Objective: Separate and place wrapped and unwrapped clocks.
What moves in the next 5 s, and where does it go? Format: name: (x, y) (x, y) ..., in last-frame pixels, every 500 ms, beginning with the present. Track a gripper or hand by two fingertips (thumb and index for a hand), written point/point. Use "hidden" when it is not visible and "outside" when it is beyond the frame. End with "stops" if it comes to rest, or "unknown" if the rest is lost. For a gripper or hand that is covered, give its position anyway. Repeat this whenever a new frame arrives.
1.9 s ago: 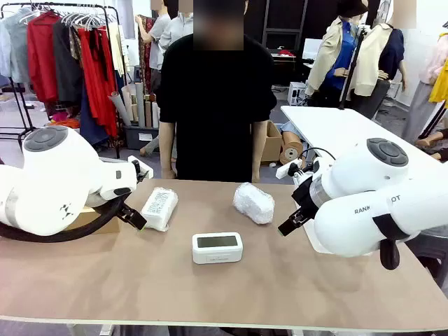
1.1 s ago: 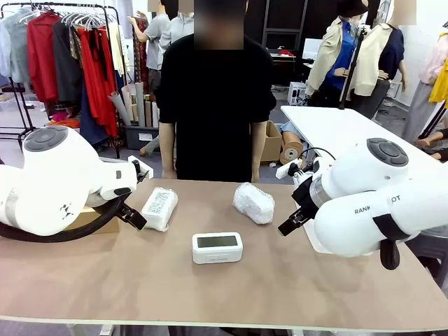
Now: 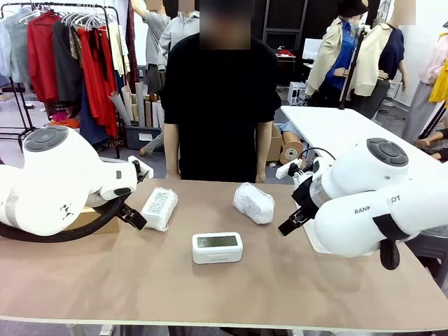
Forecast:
hand on the left: (179, 183)/(174, 191) (179, 183)/(174, 191) (178, 183)/(174, 192) (178, 184)/(173, 192) (177, 184)/(173, 192) (176, 184)/(172, 192) (178, 184)/(173, 192) (181, 184)/(176, 192) (184, 184)/(180, 192) (188, 183)/(183, 192) (190, 182)/(185, 191)
hand on the right: (257, 185)/(259, 192) (257, 185)/(259, 192) (256, 185)/(258, 193) (256, 185)/(258, 193) (255, 186)/(257, 193) (255, 186)/(257, 194) (257, 186)/(259, 194) (259, 186)/(261, 194) (263, 186)/(265, 194) (265, 185)/(267, 193) (266, 185)/(268, 192)
robot's left gripper: (141, 227)/(119, 212) (148, 231)/(126, 215) (144, 222)/(129, 207) (136, 209)/(126, 192) (137, 212)/(127, 193) (129, 201)/(127, 183) (123, 167)/(125, 149) (126, 161)/(128, 144) (126, 163)/(130, 148) (121, 152)/(128, 138) (118, 145)/(124, 131)
robot's right gripper: (304, 215)/(283, 230) (291, 224)/(271, 239) (288, 221)/(271, 235) (291, 215)/(280, 228) (288, 216)/(277, 230) (284, 190)/(280, 208) (295, 170)/(296, 188) (298, 162)/(300, 179) (296, 161)/(301, 178) (298, 148)/(308, 165) (308, 135)/(318, 150)

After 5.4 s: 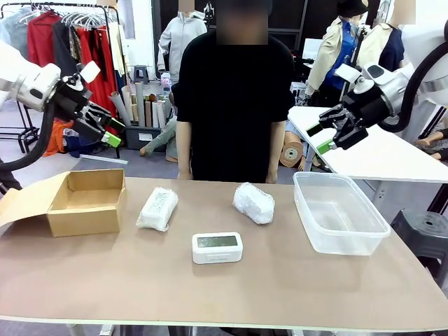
hand on the left: (191, 182)/(186, 191) (188, 181)/(182, 190) (181, 167)/(176, 174) (190, 163)/(187, 172) (215, 177)/(210, 194) (222, 180)/(216, 198) stops
robot's right gripper: (309, 134)/(319, 149) (309, 134)/(319, 149) (309, 134)/(319, 149) (309, 134)/(319, 149) (309, 134)/(319, 149) (309, 134)/(319, 149) (309, 134)/(319, 149) (309, 134)/(319, 149) (309, 134)/(318, 149) (300, 146)/(312, 163) (283, 167)/(293, 188)

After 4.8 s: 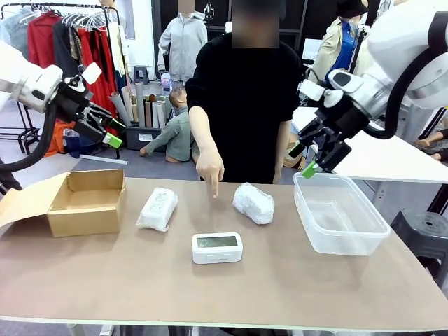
robot's right gripper: (292, 158)/(303, 177) (267, 180)/(275, 204) (248, 202)/(254, 228) (239, 217)/(243, 244) (239, 216)/(243, 242) (230, 219)/(233, 244) (220, 226)/(224, 251) (217, 231)/(221, 256) (218, 234)/(222, 258) (219, 236)/(222, 260) (219, 239)/(222, 258)

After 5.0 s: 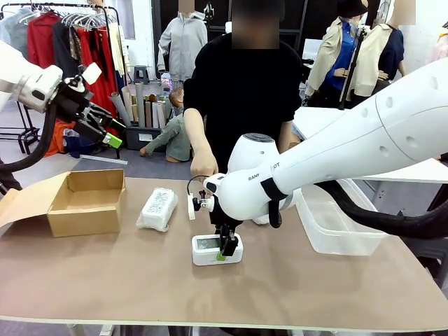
white digital clock: (217, 249) (217, 247) (221, 217) (225, 171) (230, 125) (235, 104) (237, 103) (237, 104) (247, 103) (283, 104) (315, 129)
hand on the left: (216, 175)/(211, 192) (215, 166)/(209, 177) outside outside outside outside outside outside outside outside outside
robot's right gripper: (219, 239)/(222, 258) (219, 239)/(222, 258) (224, 211)/(225, 227) (229, 167)/(230, 181) (233, 117)/(231, 131) (241, 96)/(236, 111) (242, 96)/(237, 110) (241, 97)/(237, 111) (251, 96)/(246, 110) (292, 96)/(285, 107) (324, 128)/(313, 137)

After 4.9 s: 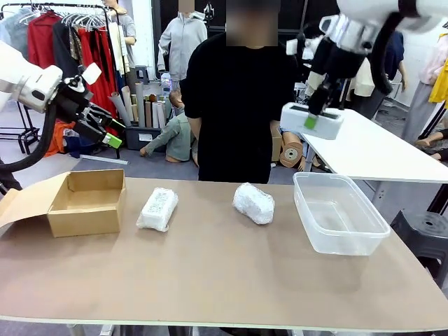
white digital clock: (311, 121) (330, 161) (349, 168) (347, 173) (341, 187) (340, 198) (341, 207) (342, 216) (340, 219) (338, 222) (337, 224)
robot's right gripper: (320, 119)/(310, 129) (340, 154)/(323, 163) (361, 162)/(340, 168) (360, 163)/(338, 169) (354, 174)/(334, 180) (349, 192)/(329, 196) (351, 204)/(330, 206) (352, 210)/(331, 212) (350, 214)/(330, 216) (349, 218)/(328, 220) (350, 218)/(328, 220)

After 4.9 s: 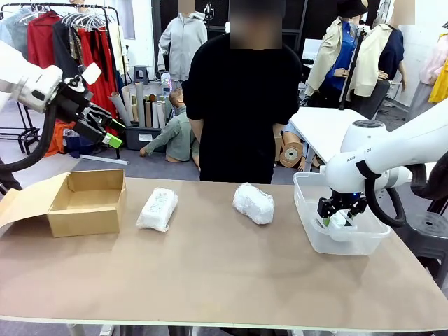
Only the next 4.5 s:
robot's right gripper: (349, 219)/(328, 220) (352, 218)/(326, 220) (353, 209)/(327, 212) (354, 204)/(328, 207) (354, 203)/(328, 206) (349, 185)/(327, 191) (329, 174)/(323, 181) (313, 155)/(319, 165) (308, 131)/(316, 141) (316, 118)/(324, 129)

